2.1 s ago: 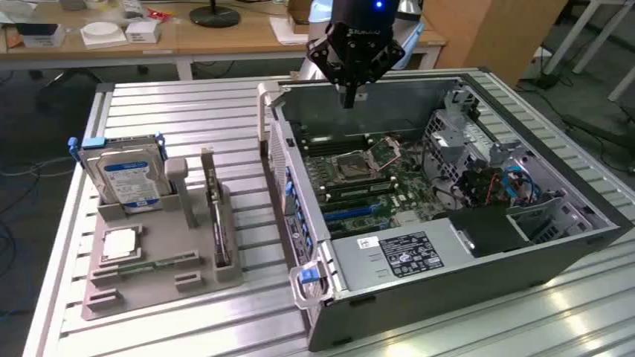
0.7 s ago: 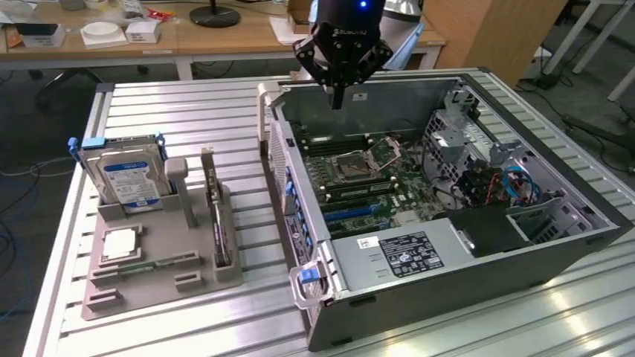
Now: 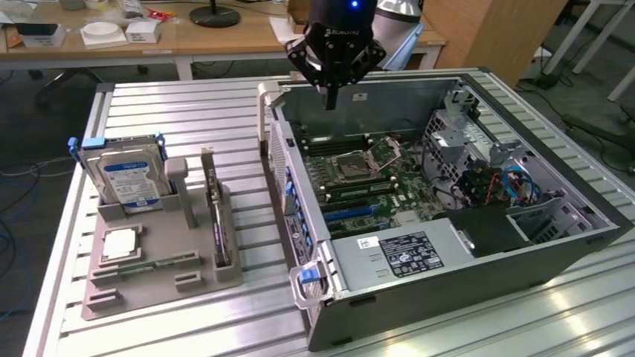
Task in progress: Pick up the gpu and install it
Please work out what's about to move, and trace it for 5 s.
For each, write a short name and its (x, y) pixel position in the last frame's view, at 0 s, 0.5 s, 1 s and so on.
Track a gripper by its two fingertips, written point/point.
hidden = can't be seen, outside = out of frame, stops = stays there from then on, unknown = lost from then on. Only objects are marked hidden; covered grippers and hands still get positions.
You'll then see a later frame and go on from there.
gripper: (328, 109)/(327, 109) (324, 109)/(324, 109) (320, 110)/(320, 110) (316, 110)/(316, 110) (312, 110)/(312, 110) (308, 111)/(308, 111) (305, 111)/(305, 111) (301, 111)/(300, 111) (296, 112)/(296, 112) (292, 112)/(291, 112) (287, 113)/(286, 113)

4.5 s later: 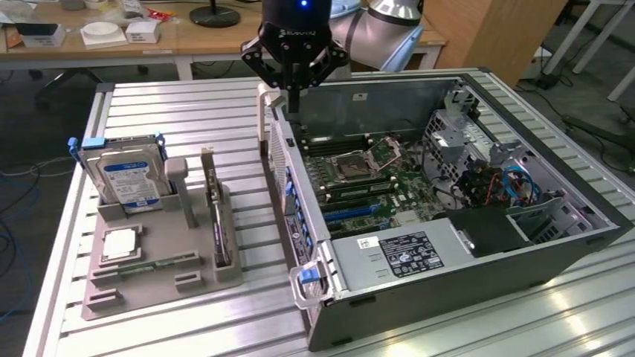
gripper: (292, 112)/(291, 112) (287, 113)/(286, 113) (282, 113)/(282, 113) (277, 114)/(277, 114) (272, 114)/(272, 114) (267, 115)/(267, 115) (262, 115)/(262, 115) (257, 116)/(257, 116) (253, 116)/(252, 116) (248, 117)/(248, 117) (243, 117)/(243, 117)

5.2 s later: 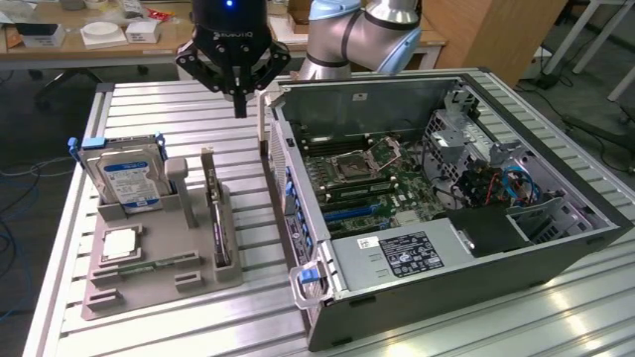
gripper: (241, 118)/(241, 118) (236, 118)/(235, 118) (231, 119)/(231, 119) (226, 120)/(226, 120) (221, 120)/(221, 120) (217, 121)/(216, 121) (212, 122)/(212, 122) (207, 122)/(207, 122) stops

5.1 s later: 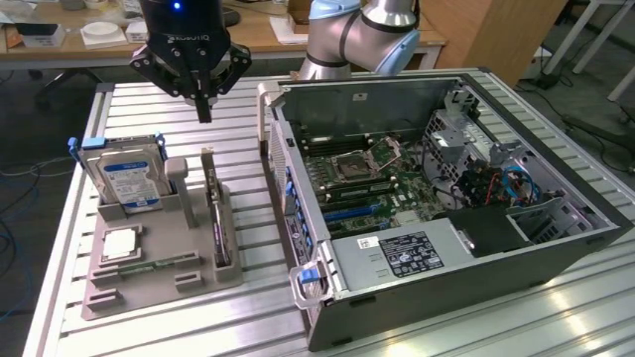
gripper: (206, 122)/(206, 122) (211, 122)/(201, 123) (218, 122)/(193, 123) (218, 122)/(193, 124) (218, 122)/(193, 125) (218, 122)/(192, 126) (218, 124)/(192, 128) (218, 126)/(193, 130) (218, 129)/(193, 133) stops

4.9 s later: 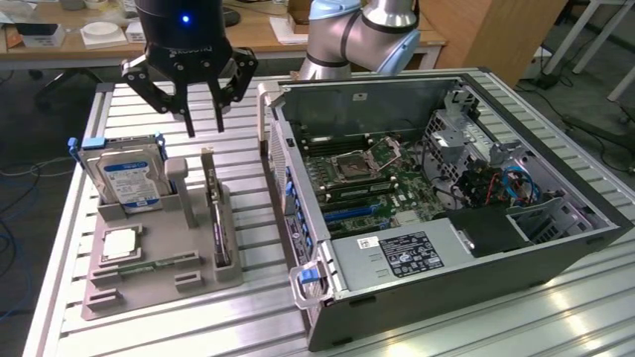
gripper: (219, 132)/(193, 137) (219, 134)/(193, 139) (219, 136)/(193, 141) (220, 139)/(194, 144) (220, 141)/(194, 146) (221, 144)/(194, 149) (221, 146)/(195, 151) (221, 148)/(195, 153) (221, 150)/(195, 154) (222, 153)/(196, 157) (222, 155)/(196, 159)

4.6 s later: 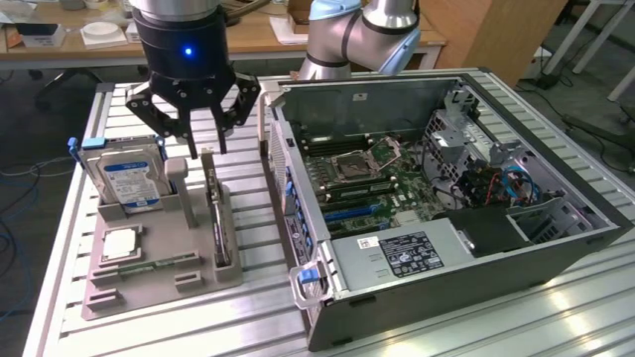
gripper: (222, 153)/(196, 158) (222, 155)/(196, 160) (222, 158)/(197, 163) (223, 160)/(198, 165) (223, 163)/(198, 168) (224, 166)/(199, 170) (224, 168)/(199, 173) (224, 170)/(200, 175) (224, 172)/(200, 177) stops

